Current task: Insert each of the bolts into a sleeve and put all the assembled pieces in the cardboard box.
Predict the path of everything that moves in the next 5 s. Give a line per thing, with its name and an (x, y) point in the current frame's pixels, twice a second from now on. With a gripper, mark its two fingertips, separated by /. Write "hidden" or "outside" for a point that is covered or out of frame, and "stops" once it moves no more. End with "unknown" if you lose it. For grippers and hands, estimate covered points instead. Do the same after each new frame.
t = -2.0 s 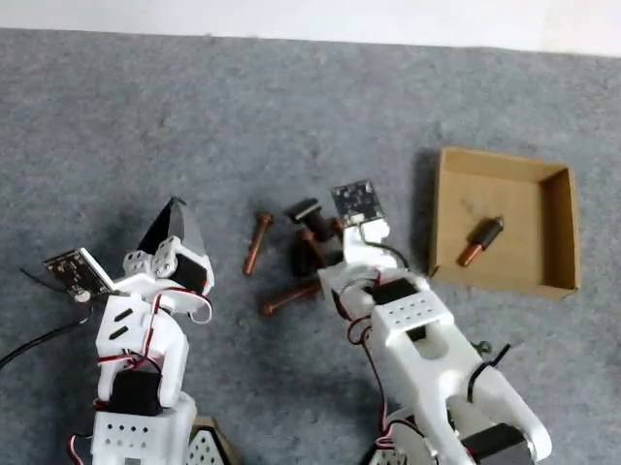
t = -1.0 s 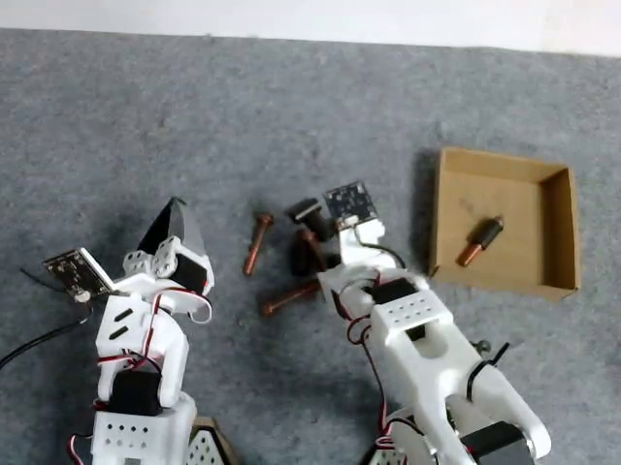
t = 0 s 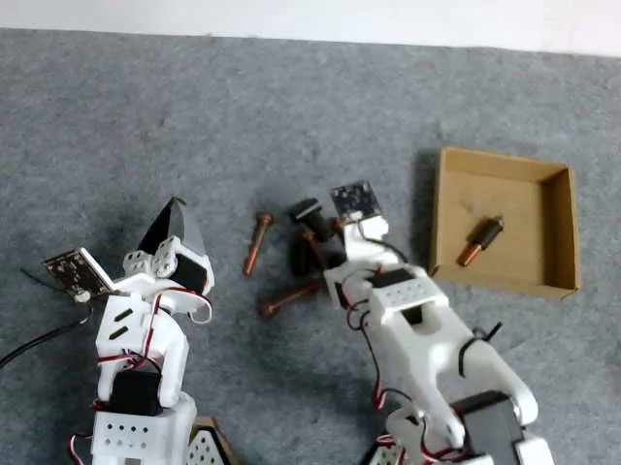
right gripper: (336, 260)/(358, 252) (332, 254)/(355, 246) (330, 251)/(353, 242) (329, 250)/(353, 240) (330, 248)/(355, 239) (331, 246)/(356, 237) (332, 244)/(357, 236) stops

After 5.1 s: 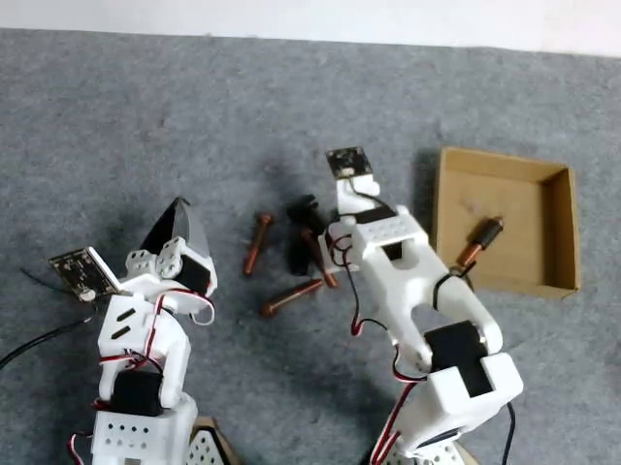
left gripper: (178, 199)/(184, 200) (178, 199)/(184, 200) (178, 199)/(184, 200) (178, 199)/(184, 200) (178, 199)/(184, 200) (206, 211)/(213, 211) (231, 222)/(246, 223) (243, 227)/(263, 230) (245, 227)/(266, 231) (249, 231)/(268, 234) (253, 231)/(265, 233)

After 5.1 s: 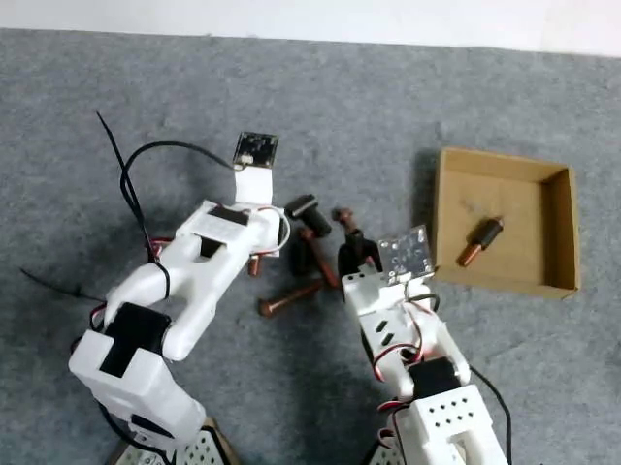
copper bolt: (258, 244) (246, 230) (233, 215) (224, 202) (234, 208) (243, 216) (238, 215) (232, 212) (227, 213) (229, 227) (219, 233)
black sleeve: (356, 246) (347, 249) (338, 252) (320, 256) (301, 259) (290, 257) (285, 256) (284, 256) (287, 254) (308, 240) (324, 233)
left gripper: (254, 231)/(265, 232) (239, 216)/(252, 216) (223, 201)/(238, 199) (208, 188)/(223, 182) (216, 193)/(230, 185) (225, 200)/(240, 192) (221, 198)/(237, 191) (215, 195)/(230, 187) (212, 196)/(226, 189) (218, 214)/(232, 210) (206, 218)/(219, 214)
right gripper: (345, 247)/(368, 242) (337, 250)/(358, 245) (328, 253)/(348, 247) (310, 258)/(328, 249) (292, 263)/(310, 251) (281, 262)/(299, 248) (277, 261)/(294, 246) (276, 262)/(293, 247) (278, 259)/(296, 244) (297, 245)/(317, 233) (311, 239)/(334, 226)

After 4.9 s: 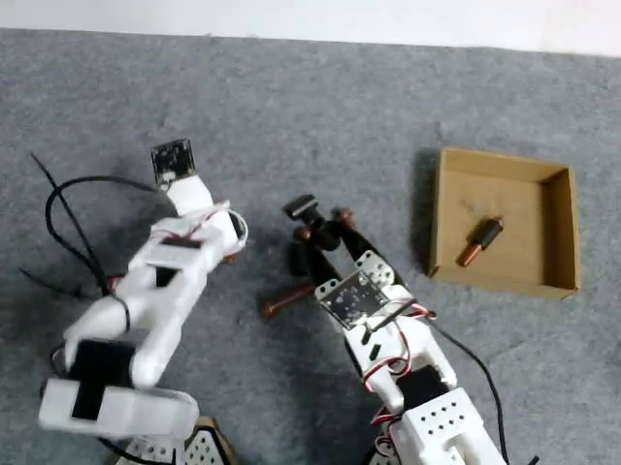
copper bolt: (219, 232) (219, 234) (221, 235) (221, 235) (216, 232) (216, 210) (232, 187) (267, 200) (278, 203) (282, 207) (283, 213)
black sleeve: (324, 233) (324, 233) (324, 233) (324, 233) (324, 233) (324, 233) (313, 239) (313, 240) (314, 240) stops
left gripper: (206, 218)/(219, 214) (207, 219)/(220, 215) (209, 220)/(221, 216) (209, 220)/(221, 216) (201, 215)/(214, 210) (203, 195)/(217, 189) (213, 175)/(226, 166) (247, 187)/(263, 177) (258, 190)/(275, 181) (262, 193)/(278, 184) (263, 199)/(280, 190)
right gripper: (311, 239)/(334, 226) (311, 239)/(334, 226) (311, 239)/(334, 226) (311, 239)/(334, 226) (311, 239)/(334, 226) (311, 239)/(334, 226) (304, 246)/(323, 231) (304, 246)/(323, 231) (304, 247)/(324, 231) (304, 248)/(323, 232) (302, 252)/(321, 235)

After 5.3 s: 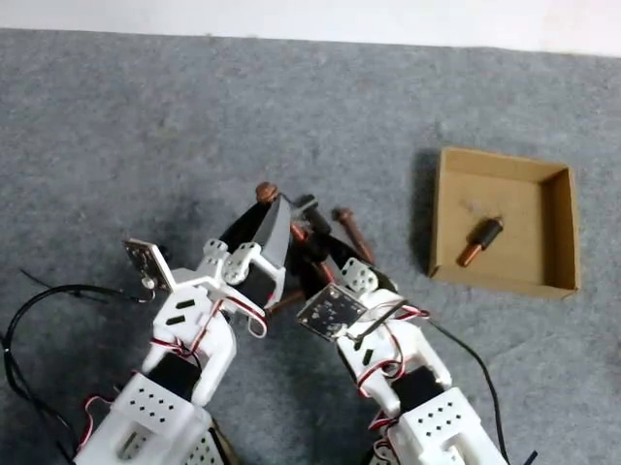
copper bolt: (284, 216) (298, 225) (311, 234) (325, 243) (379, 220) (457, 223) (462, 228) (466, 231) stops
black sleeve: (311, 247) (315, 245) (319, 243) (322, 241) (379, 219) (457, 222) (462, 227) (465, 232) stops
left gripper: (264, 202)/(280, 194) (251, 200)/(270, 190) (239, 198)/(260, 187) (226, 196)/(249, 183) (204, 189)/(211, 189) stops
right gripper: (301, 254)/(320, 237) (304, 251)/(323, 235) (307, 249)/(327, 233) (310, 246)/(330, 231) (367, 218)/(390, 210) (445, 221)/(468, 223) (450, 223)/(475, 228) (433, 227)/(459, 231) (384, 232)/(409, 231) (327, 244)/(350, 235) (320, 240)/(342, 230)

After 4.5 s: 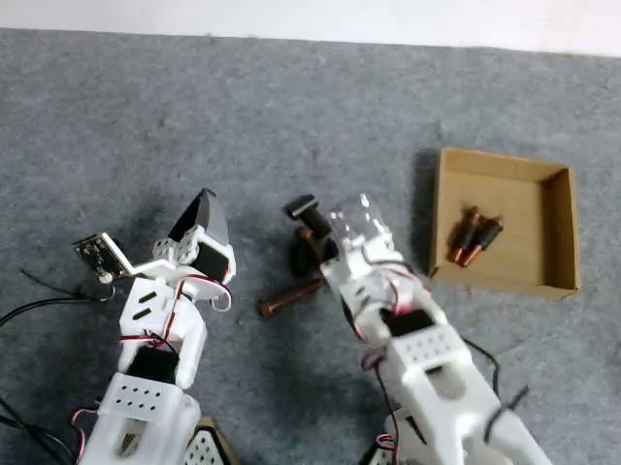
black sleeve: (316, 224) hidden hidden hidden hidden (342, 242) hidden hidden hidden hidden hidden
copper bolt: (318, 257) (320, 259) (322, 261) (324, 263) stops
left gripper: (203, 190)/(210, 190) (203, 190)/(210, 190) (203, 190)/(210, 190) (203, 190)/(210, 190) (202, 189)/(208, 190) (201, 189)/(208, 190) (201, 189)/(208, 190) (201, 189)/(208, 190) (201, 189)/(208, 190) (215, 201)/(222, 202) (235, 210)/(242, 210)
right gripper: (327, 244)/(350, 235) (320, 240)/(342, 230) (314, 236)/(334, 224) (310, 232)/(328, 220) (318, 235)/(337, 224) (329, 243)/(347, 233) (342, 264)/(360, 254) (347, 282)/(366, 271) (347, 280)/(366, 269) stops

